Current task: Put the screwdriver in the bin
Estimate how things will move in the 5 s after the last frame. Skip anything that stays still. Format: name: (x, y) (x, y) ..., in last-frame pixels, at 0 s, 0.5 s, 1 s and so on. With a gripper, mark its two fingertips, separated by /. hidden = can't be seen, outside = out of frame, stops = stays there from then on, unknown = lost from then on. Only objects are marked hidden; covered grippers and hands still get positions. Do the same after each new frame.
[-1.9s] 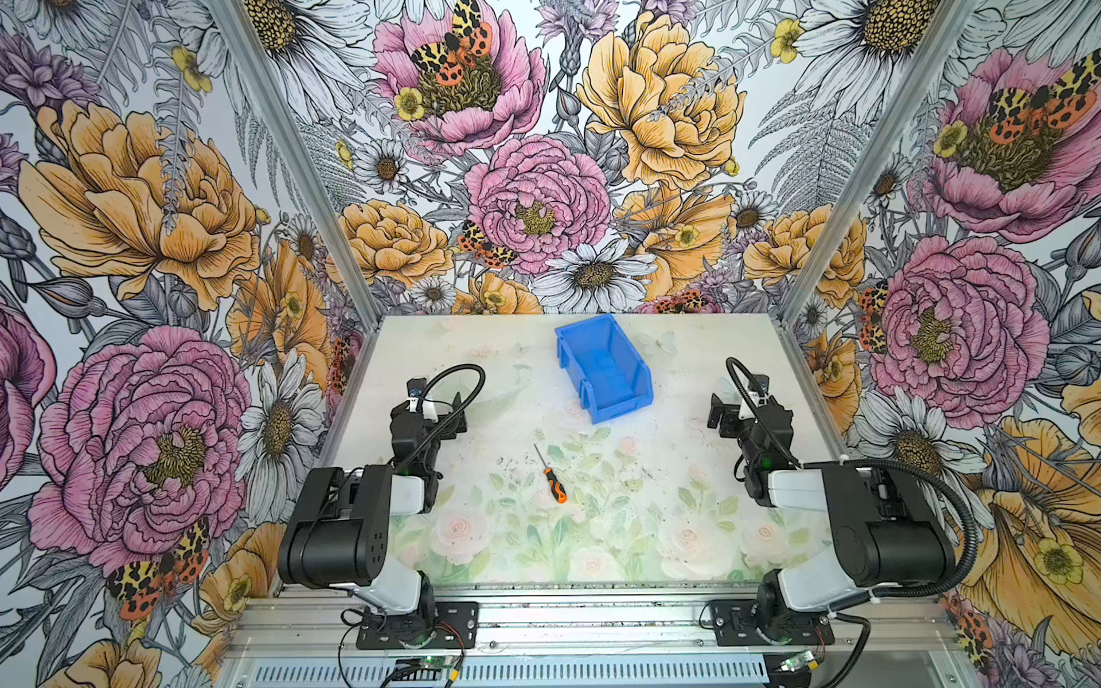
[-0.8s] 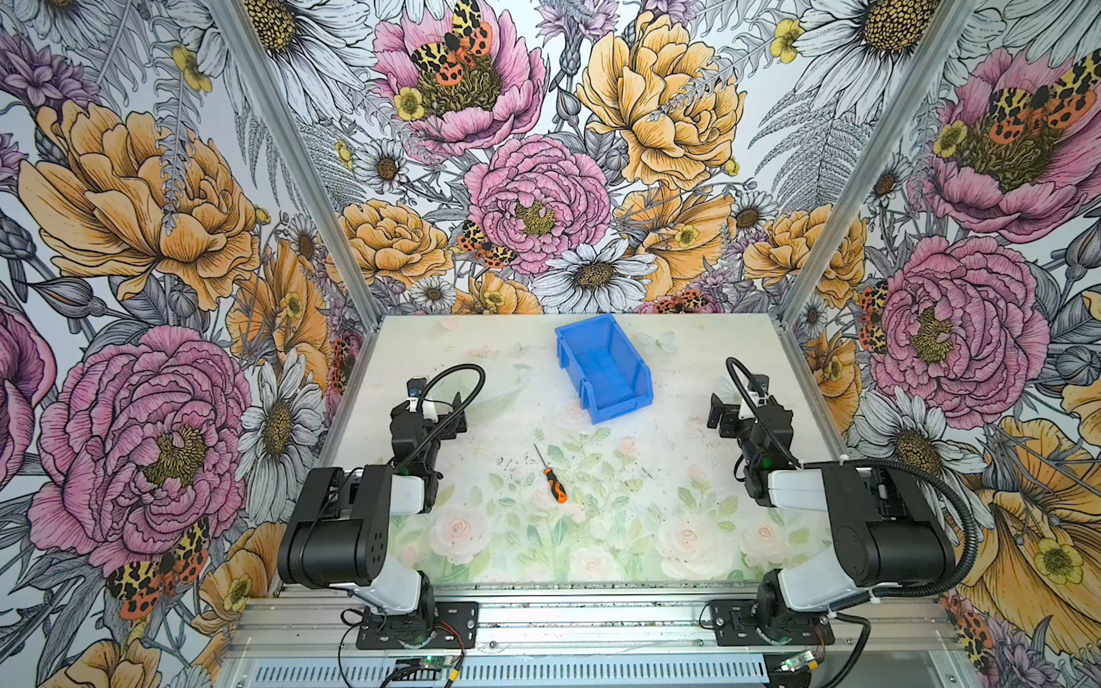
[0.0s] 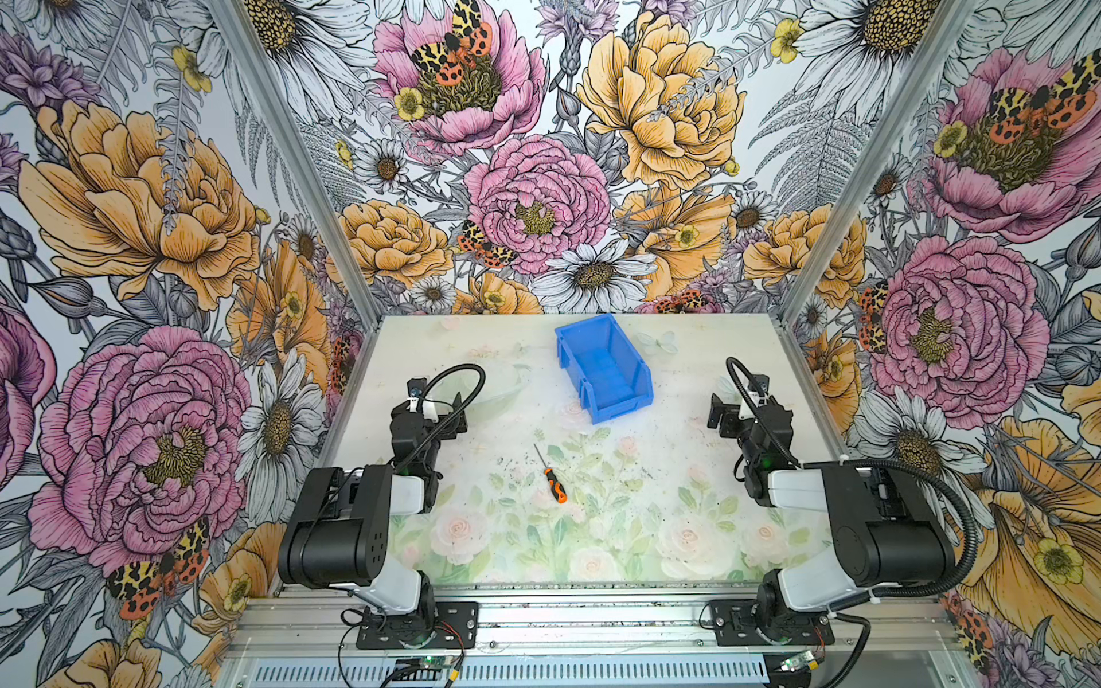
orange and black screwdriver: (550, 476) (550, 476) (550, 476) (550, 476) (550, 476) (550, 476) (550, 476) (550, 476) (550, 475) (552, 471) (559, 456)
right gripper: (716, 418)/(760, 420) (722, 402)/(769, 406) (710, 392)/(757, 399) (661, 415)/(707, 420) (617, 439)/(663, 434) (585, 455)/(626, 444) (566, 468)/(604, 452) (550, 480)/(583, 461) (552, 485)/(566, 476) (556, 482)/(566, 475) (561, 466)/(571, 459)

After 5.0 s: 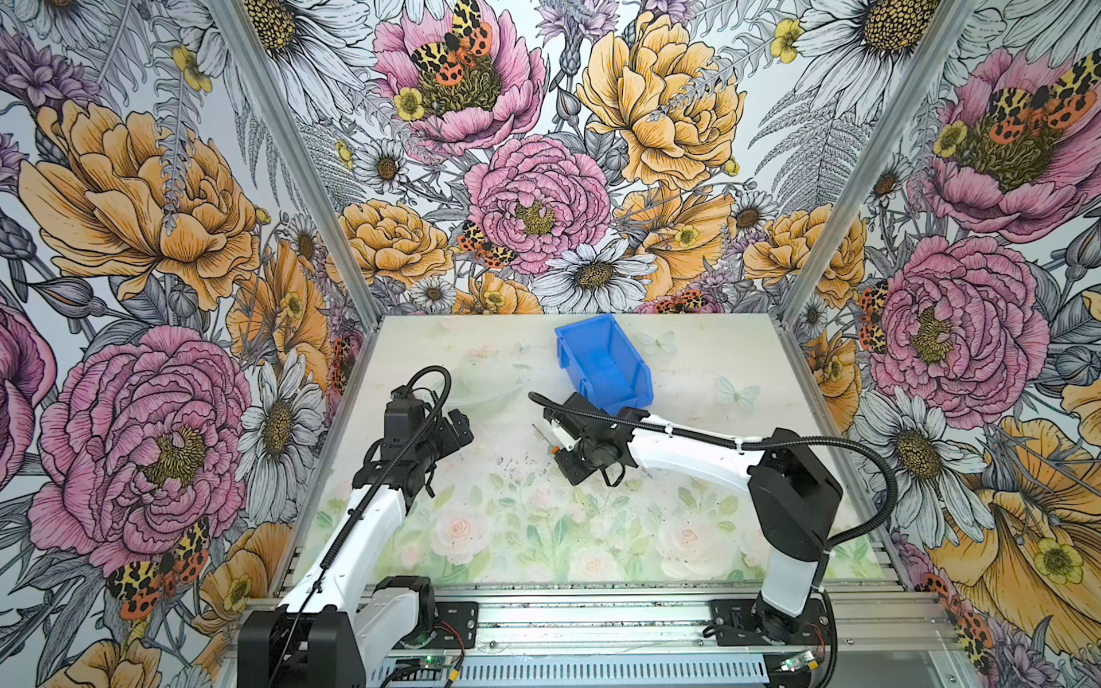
orange and black screwdriver: (559, 456) (597, 402) hidden hidden (607, 390) stops
left gripper: (423, 428)/(465, 425) (428, 418)/(470, 415) (435, 415)/(476, 412) (438, 413)/(479, 410) (447, 410)/(490, 406) (464, 408)/(507, 404) (468, 406)/(511, 402) (418, 421)/(461, 420) (394, 436)/(441, 431) (392, 434)/(438, 429) (395, 427)/(443, 423)
right gripper: (561, 466)/(571, 459) (595, 413)/(607, 408) (607, 384)/(619, 382) (608, 382)/(620, 380) (605, 385)/(625, 382) (603, 384)/(629, 381) (606, 378)/(636, 377) (645, 396)/(686, 396) (702, 413)/(748, 417) (708, 407)/(756, 410) (706, 421)/(754, 423)

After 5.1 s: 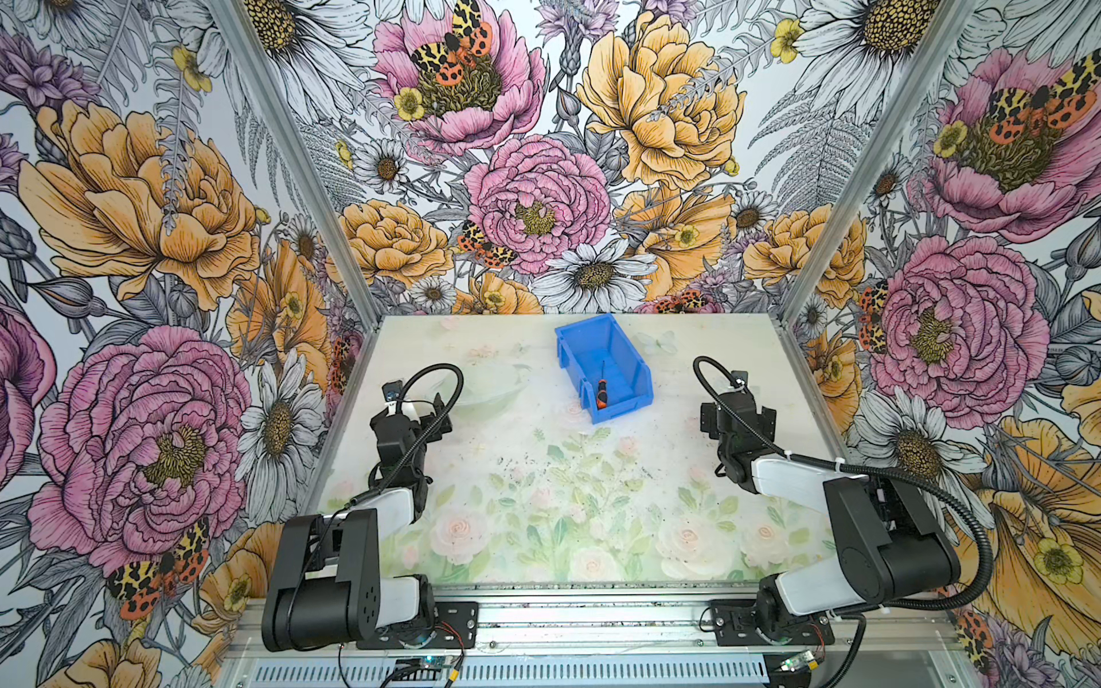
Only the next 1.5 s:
left gripper: (396, 425)/(444, 421) (404, 420)/(450, 417) (414, 418)/(457, 417) (418, 418)/(459, 418)

